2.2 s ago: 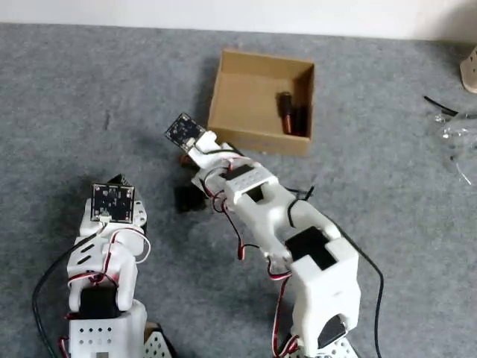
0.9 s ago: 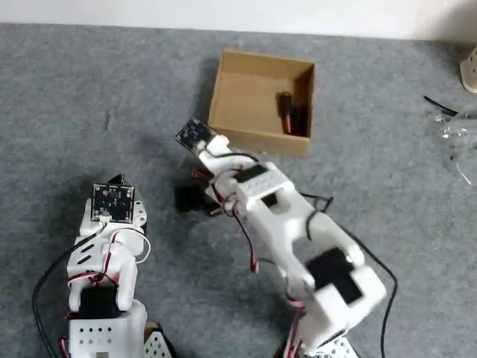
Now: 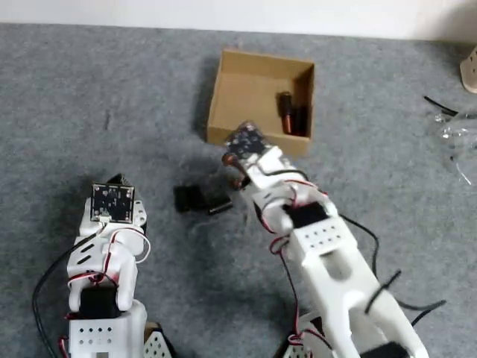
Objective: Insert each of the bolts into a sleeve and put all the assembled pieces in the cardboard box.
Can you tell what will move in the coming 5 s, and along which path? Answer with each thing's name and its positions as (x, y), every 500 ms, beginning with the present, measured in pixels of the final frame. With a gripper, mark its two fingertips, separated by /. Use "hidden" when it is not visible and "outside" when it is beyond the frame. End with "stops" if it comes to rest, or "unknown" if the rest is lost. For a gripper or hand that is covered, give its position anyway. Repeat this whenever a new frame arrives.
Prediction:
copper bolt: (244, 174) (262, 178) (263, 187) (264, 196) (264, 199) (263, 198) hidden hidden hidden (263, 198) (263, 198)
right gripper: (241, 177)/(248, 169) (260, 183)/(268, 177) (261, 189)/(270, 183) (263, 195)/(271, 189) (259, 202)/(274, 189) (251, 208)/(279, 184) (246, 211)/(276, 182) (230, 206)/(257, 179) (201, 197)/(222, 178) (188, 199)/(206, 184) (189, 200)/(204, 189)

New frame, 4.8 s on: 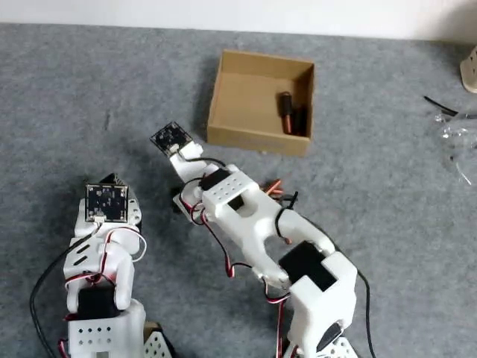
black sleeve: hidden hidden hidden (246, 176) (296, 195) (307, 200) (319, 205) (326, 208) stops
left gripper: (111, 174)/(116, 174) (111, 174)/(116, 174) (111, 174)/(116, 174) (111, 174)/(116, 174) (111, 174)/(116, 174) (142, 171)/(148, 173) (173, 169)/(179, 172) (207, 174)/(214, 179) (247, 188)/(256, 196) (254, 192)/(268, 205) (256, 196)/(270, 208)
right gripper: (189, 200)/(204, 189) (190, 201)/(204, 189) (209, 186)/(224, 177) (238, 179)/(253, 170) (287, 196)/(304, 191) (298, 200)/(316, 196) (310, 203)/(328, 201) (317, 205)/(335, 204) stops

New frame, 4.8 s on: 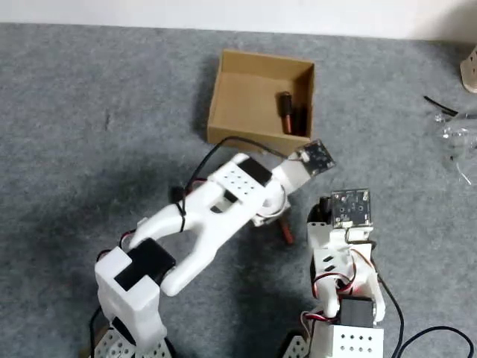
left gripper: (260, 199)/(274, 212) (250, 191)/(264, 203) (253, 195)/(268, 207) (257, 199)/(271, 212) (254, 196)/(269, 208) (258, 198)/(267, 205) (248, 188)/(256, 194) (214, 192)/(222, 198) (189, 211)/(194, 218) (167, 232)/(169, 241) (147, 237)/(152, 241)

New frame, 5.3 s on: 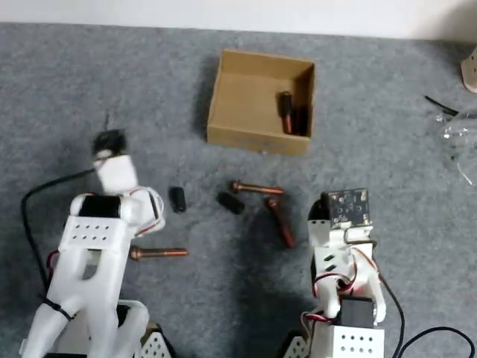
copper bolt: (159, 252) (159, 252) (169, 288) (174, 293) (174, 293) (174, 293) (174, 293) (173, 293) hidden hidden hidden
left gripper: (135, 227)/(150, 222) (135, 253)/(146, 239) (136, 263)/(151, 247) (145, 259)/(171, 252) (154, 269)/(178, 269) (163, 278)/(184, 287) (168, 284)/(186, 296) (168, 285)/(180, 293) (166, 283)/(176, 290) (164, 279)/(172, 285) (165, 282)/(192, 300)

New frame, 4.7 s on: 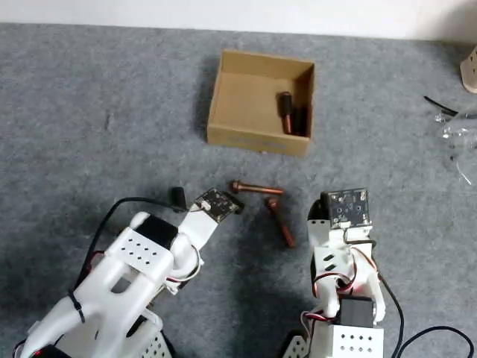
copper bolt: hidden hidden (162, 284) (159, 281) hidden (160, 213) (158, 211) (155, 209) (156, 210) (157, 213) (158, 216)
left gripper: (162, 277)/(171, 283) (165, 283)/(196, 303) (158, 278)/(185, 295) (156, 276)/(170, 285) (149, 246)/(158, 250) (151, 217)/(160, 220) (152, 208)/(172, 211) (148, 204)/(173, 207) (147, 204)/(162, 208) (149, 209)/(157, 215) (151, 213)/(151, 222)

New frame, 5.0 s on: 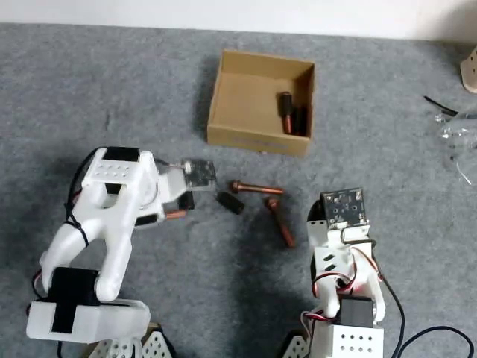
copper bolt: (158, 216) (159, 238) (160, 238) (160, 238) hidden hidden hidden (158, 229) (158, 229) (158, 229) (155, 235)
left gripper: (151, 213)/(151, 222) (149, 216)/(151, 241) (142, 220)/(163, 226) (151, 239)/(171, 234) (156, 251)/(175, 243) (159, 249)/(173, 239) (156, 242)/(170, 231) (152, 234)/(168, 223) (152, 248)/(187, 213) (144, 245)/(165, 217) (142, 242)/(155, 225)

